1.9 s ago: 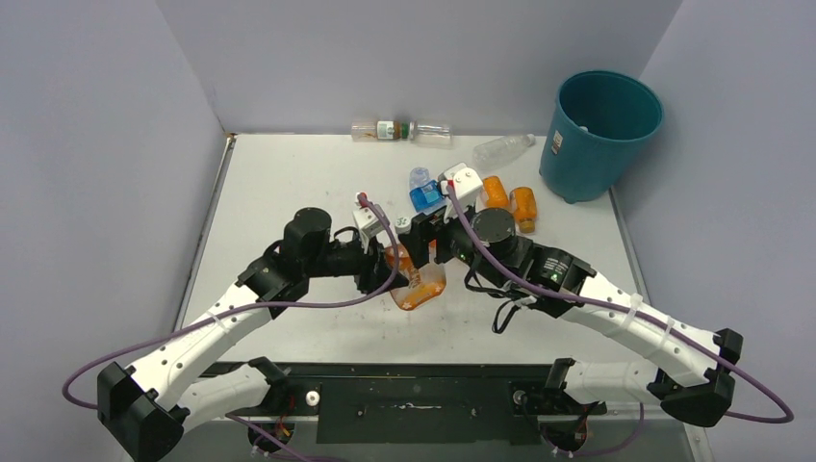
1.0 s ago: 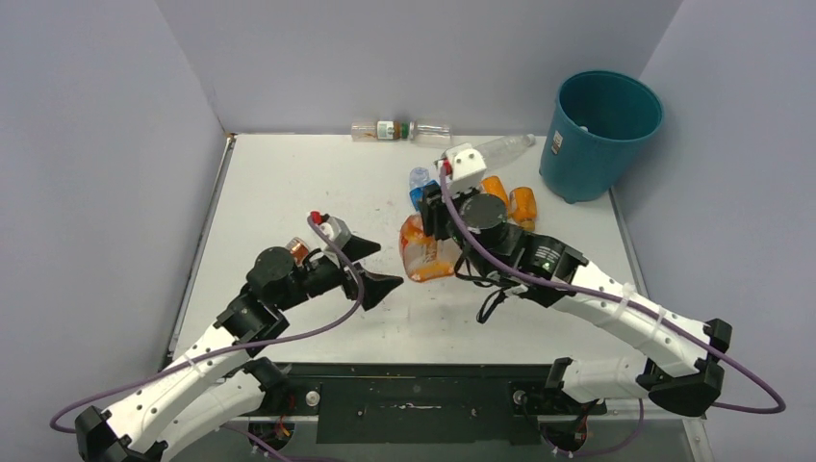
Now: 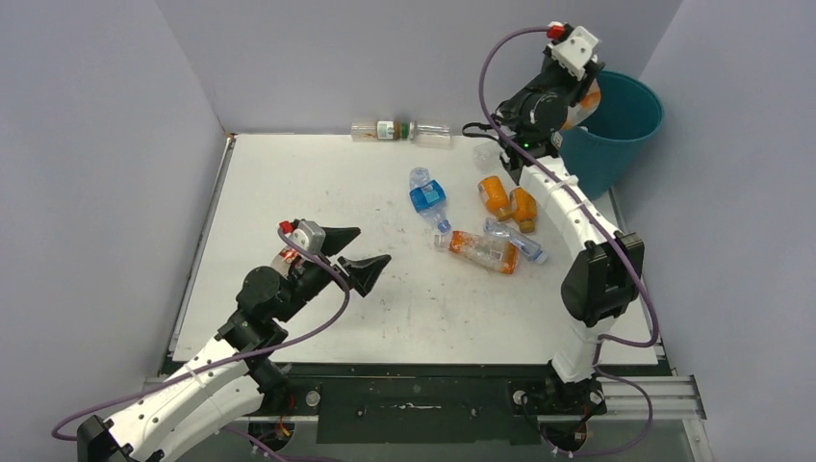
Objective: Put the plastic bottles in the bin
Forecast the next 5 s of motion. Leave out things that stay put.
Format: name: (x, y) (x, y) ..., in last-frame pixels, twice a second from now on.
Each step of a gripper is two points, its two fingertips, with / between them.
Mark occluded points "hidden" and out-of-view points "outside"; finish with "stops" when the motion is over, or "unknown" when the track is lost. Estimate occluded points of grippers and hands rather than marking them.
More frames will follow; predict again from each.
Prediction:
wide bottle with orange label: (576, 101) (605, 99) (604, 106) (604, 120) (611, 124) stops
slim bottle with orange label: (478, 250) (478, 250) (478, 250) (478, 250) (478, 250) (478, 251) (478, 252) (479, 255) (478, 262) (474, 267) (460, 263)
robot's right gripper: (590, 51)/(602, 61) (629, 46)/(640, 57) (627, 60)/(637, 70) (606, 64)/(637, 88) (583, 37)/(622, 63) (427, 145)/(469, 143) (446, 231)/(479, 229) (426, 235)/(458, 227) (439, 254)/(474, 242) (440, 265)/(468, 250) (445, 256)/(452, 253)

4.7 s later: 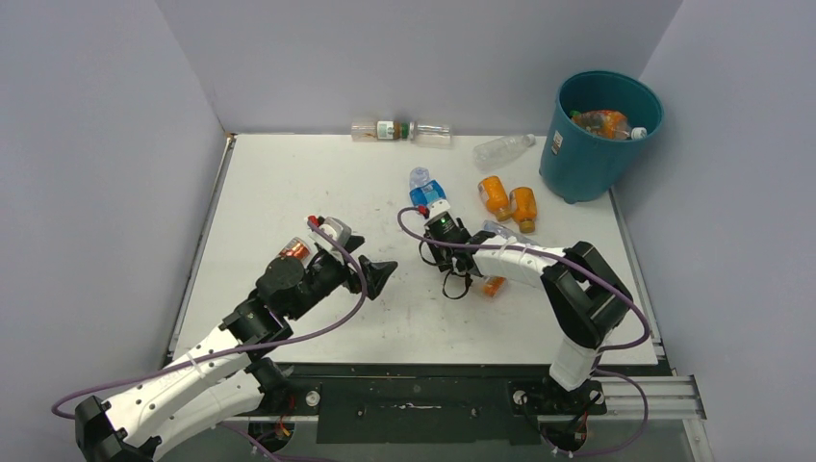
slim bottle with orange label: (474, 269) (448, 258) (421, 259) (404, 258) (400, 272) (399, 289) (389, 296) (388, 294) (397, 276) (397, 266) (396, 264)
robot's left gripper: (364, 238)/(396, 262) (355, 233)/(387, 257) (392, 258)/(406, 297) (393, 258)/(405, 300) (386, 255)/(397, 300) (381, 256)/(392, 301) (407, 295)/(399, 334) (405, 311)/(405, 316) (409, 283)/(411, 287) (400, 278)/(402, 282) (398, 281)/(401, 285)
robot's right gripper: (446, 258)/(459, 252) (429, 238)/(436, 235) (417, 242)/(418, 237) (396, 244)/(395, 240) (392, 245)/(390, 239) (404, 283)/(400, 272) (382, 286)/(377, 276) (394, 293)/(387, 252) (417, 213)/(452, 181) (399, 234)/(422, 219) (402, 234)/(410, 229)

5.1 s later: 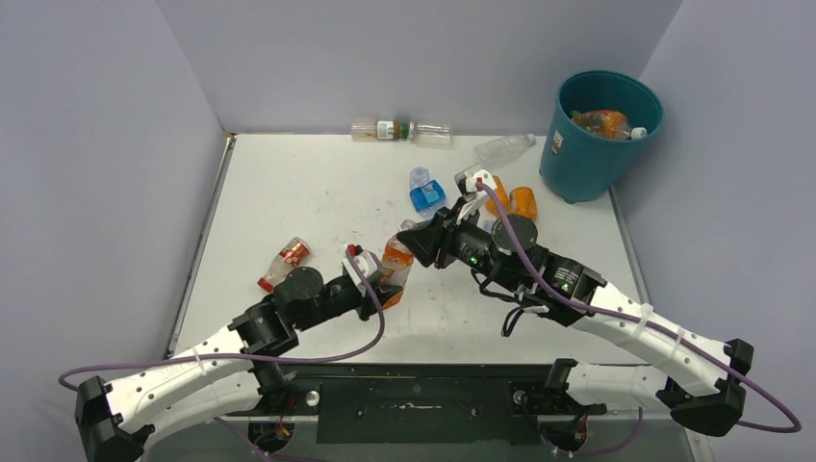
slim bottle with orange label: (395, 264) (452, 173) (557, 113) (616, 87) (605, 99) (592, 112) (589, 118) stops
robot's left gripper: (396, 278)/(402, 287) (366, 242)/(397, 274) (366, 241)/(398, 269) (362, 237)/(395, 263) (364, 237)/(396, 262) (365, 237)/(397, 263) (365, 238)/(397, 263) (354, 235)/(389, 258) (353, 236)/(388, 258) (357, 238)/(391, 262) (359, 239)/(393, 263)
robot's right gripper: (400, 233)/(410, 228) (467, 146)/(483, 143) (550, 72)/(563, 78) (620, 43)/(632, 52) (585, 66)/(596, 72) (583, 83)/(600, 90) (581, 64)/(618, 84) (481, 100)/(528, 105) (528, 222)/(559, 241) (528, 240)/(552, 262) (519, 243)/(539, 265)

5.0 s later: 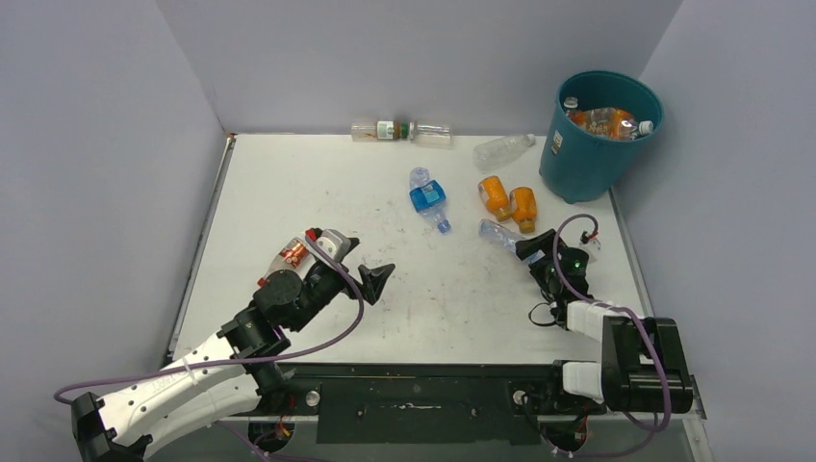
bluish clear bottle with purple label: (510, 239) (510, 239) (510, 238) (514, 238) (520, 240) (520, 240) (516, 231) (513, 222) (511, 217) (503, 234) (483, 262)
small orange juice bottle: (523, 208) (523, 208) (523, 208) (524, 203) (525, 197) (525, 197) (525, 196) (524, 189) (521, 183) stops
robot's right gripper: (519, 243)/(539, 266) (519, 251)/(525, 280) (521, 226)/(519, 256) (517, 240)/(516, 253) (505, 257)/(507, 262) (523, 252)/(536, 280) (519, 218)/(527, 246) (516, 216)/(521, 234) (514, 218)/(517, 225) (511, 235)/(516, 242) (485, 263)/(493, 266)

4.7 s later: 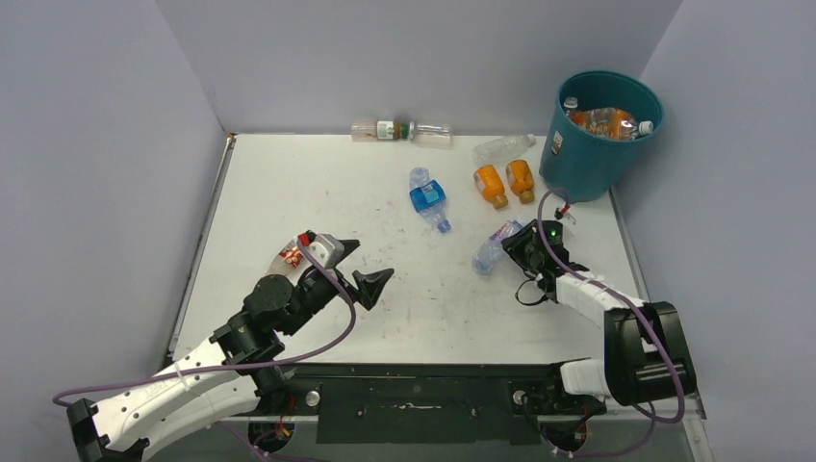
bluish clear bottle with purple label: (498, 246) (472, 273) (452, 292) (455, 283) (444, 261) (418, 267) (404, 272) (399, 270) (394, 264) hidden hidden
robot's left gripper: (360, 241)/(392, 268) (364, 243)/(396, 271) (369, 246)/(399, 274) (371, 247)/(401, 276) (385, 257)/(408, 293) (398, 270)/(409, 315) (407, 275)/(417, 319) (412, 294)/(414, 305) (403, 276)/(408, 289) (403, 279)/(408, 291) (395, 263)/(413, 303)
robot's right gripper: (504, 243)/(511, 249) (471, 274)/(479, 274) (447, 287)/(479, 284) (455, 283)/(464, 283) (431, 260)/(437, 255) (400, 269)/(404, 262) (396, 276)/(398, 267) (385, 286)/(397, 256) (406, 249)/(434, 220) (386, 238)/(405, 223) (414, 197)/(430, 190)

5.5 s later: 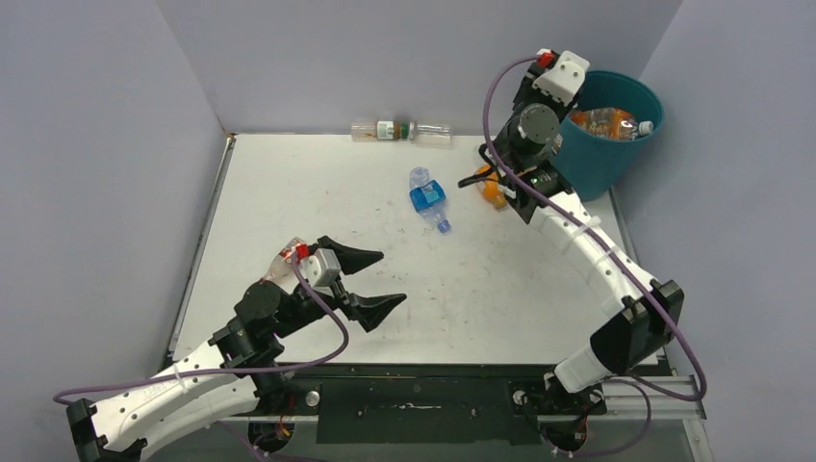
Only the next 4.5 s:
bluish clear bottle with purple label: hidden (575, 89) hidden hidden hidden hidden hidden (595, 121) stops
robot's left gripper: (384, 255)/(406, 293) (382, 253)/(404, 290) (384, 250)/(404, 286) (385, 251)/(405, 287) (385, 251)/(405, 287) (385, 251)/(405, 288) (385, 251)/(404, 289) (363, 240)/(392, 270) (351, 235)/(385, 259) (356, 237)/(388, 264)
robot's right gripper: (548, 77)/(564, 86) (575, 36)/(588, 46) (615, 62)/(626, 70) (618, 77)/(630, 84) (604, 102)/(617, 109) (591, 104)/(625, 120) (561, 66)/(604, 89) (428, 173)/(469, 172) (438, 219)/(470, 222) (428, 222)/(457, 221)

